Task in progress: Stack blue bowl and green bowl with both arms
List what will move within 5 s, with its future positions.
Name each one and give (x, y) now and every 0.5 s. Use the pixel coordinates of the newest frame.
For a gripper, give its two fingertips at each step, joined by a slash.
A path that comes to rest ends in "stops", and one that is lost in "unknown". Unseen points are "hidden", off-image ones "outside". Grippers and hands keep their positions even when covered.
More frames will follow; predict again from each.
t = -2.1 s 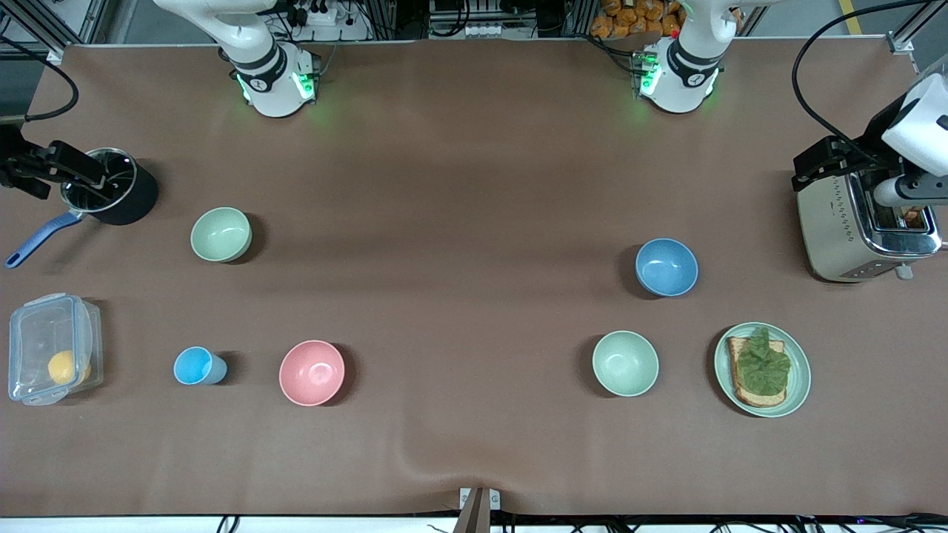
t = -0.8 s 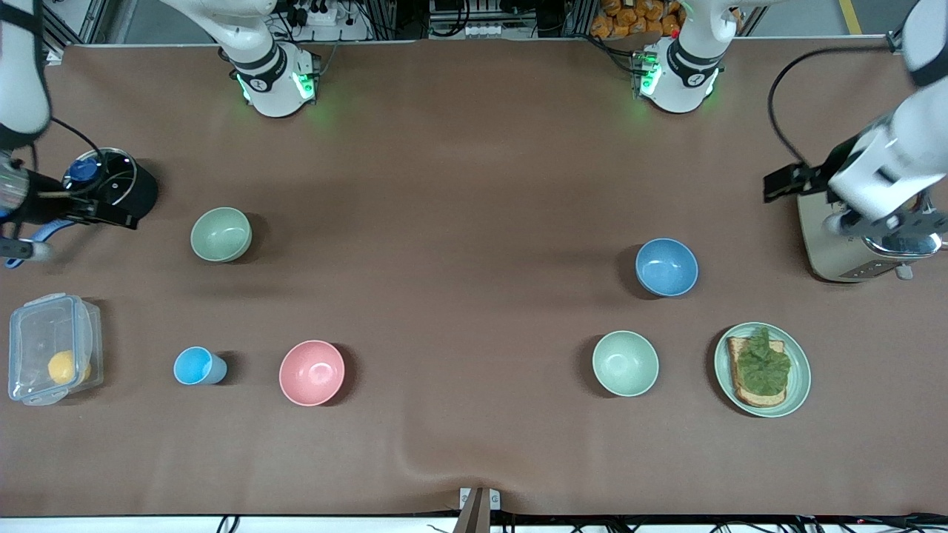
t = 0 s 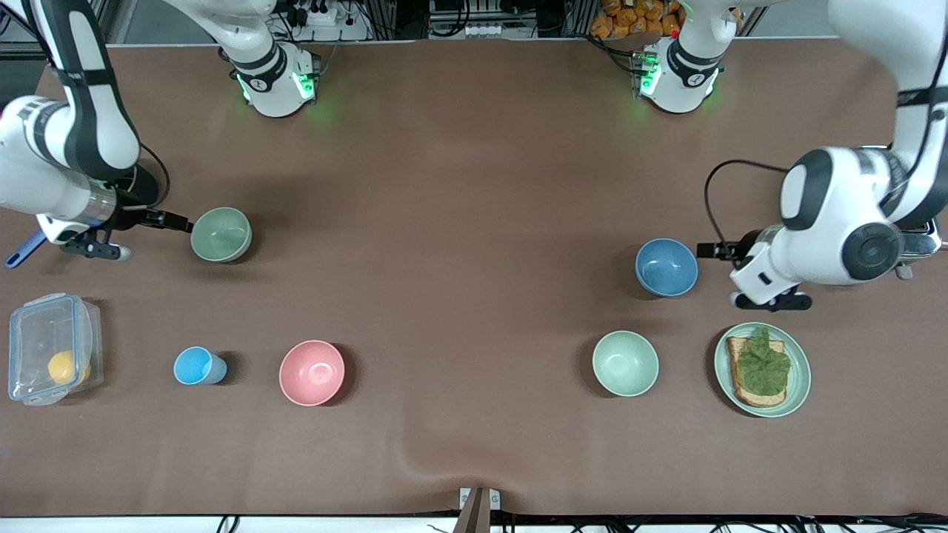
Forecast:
green bowl: (221, 234) (221, 234) (221, 241) (235, 241) (249, 240) (305, 244) (370, 247) (434, 248) (475, 252) (483, 252) (485, 253)
blue bowl: (667, 266) (667, 266) (667, 266) (667, 266) (667, 266) (663, 276) (652, 274) (636, 265) (619, 259) (615, 258) (612, 257)
robot's left gripper: (702, 252)/(746, 253) (685, 263)/(726, 263) (677, 266)/(716, 266) (672, 272)/(710, 273) (672, 278)/(699, 279) (683, 279)/(689, 279) (692, 278)/(695, 278) (670, 266)/(673, 266) (642, 258)/(645, 258) stops
robot's right gripper: (154, 224)/(188, 229) (172, 233)/(197, 239) (198, 237)/(201, 238) (190, 230)/(192, 231) (218, 229)/(220, 229) (284, 227)/(285, 228) (362, 225)/(364, 227) (432, 222)/(433, 224) (460, 233)/(461, 234) (472, 231)/(473, 232) (469, 231)/(475, 240)

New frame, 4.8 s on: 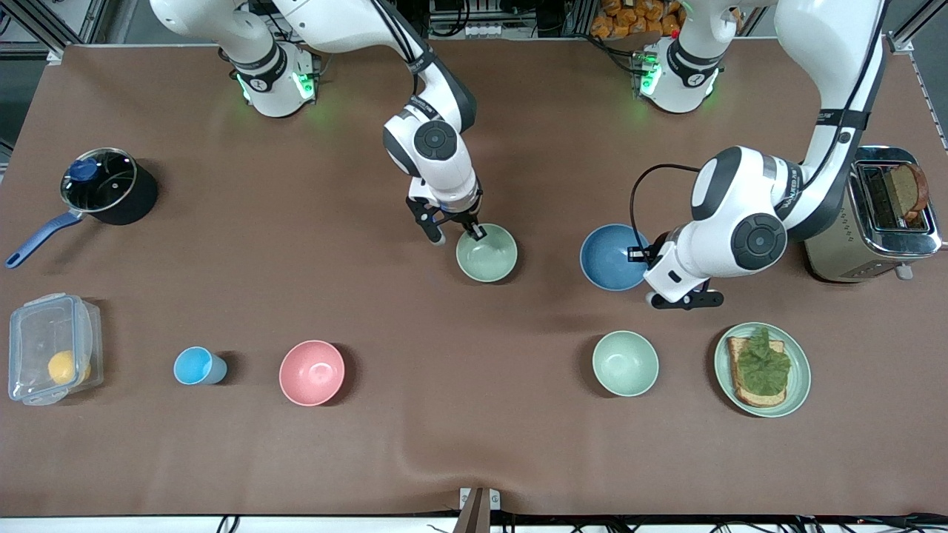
blue bowl: (615, 258) (608, 256) (591, 250) (561, 242) (550, 245) (532, 248) (505, 248) (492, 248) stops
robot's left gripper: (641, 257)/(643, 257) (637, 256)/(640, 256) (614, 249)/(617, 249) (586, 237)/(589, 237) (574, 242)/(577, 241) (555, 245)/(558, 245) (523, 240)/(526, 239) (515, 241)/(518, 240) (507, 244)/(518, 240) (496, 243)/(532, 231) (535, 265)/(576, 249)
robot's right gripper: (472, 233)/(474, 235) (462, 230)/(475, 251) (434, 236)/(450, 270) (428, 248)/(443, 281) (434, 253)/(447, 286) (441, 253)/(453, 286) (444, 252)/(455, 285) (444, 252)/(455, 285) (445, 250)/(457, 283) (445, 250)/(457, 283) (424, 238)/(440, 271)

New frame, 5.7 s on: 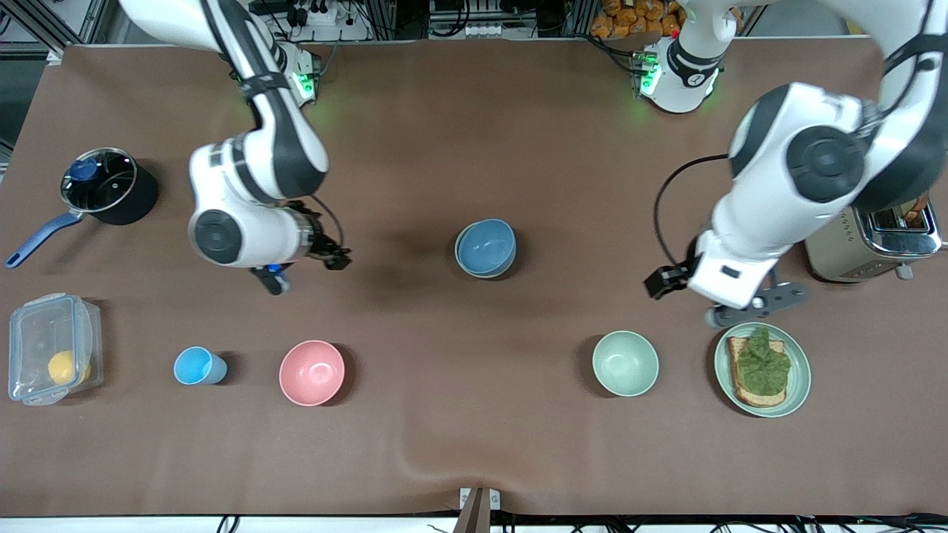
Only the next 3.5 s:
robot's left gripper: (657, 295)/(706, 279) (727, 272)/(785, 260) (774, 210)/(837, 203) (789, 186)/(855, 184) (800, 183)/(866, 180) (823, 181)/(890, 178) (815, 180)/(881, 179) (811, 179)/(876, 179)
robot's right gripper: (320, 219)/(347, 252) (248, 208)/(282, 239) (148, 207)/(188, 232) (90, 194)/(137, 211) (36, 181)/(92, 191) (39, 179)/(99, 186) stops

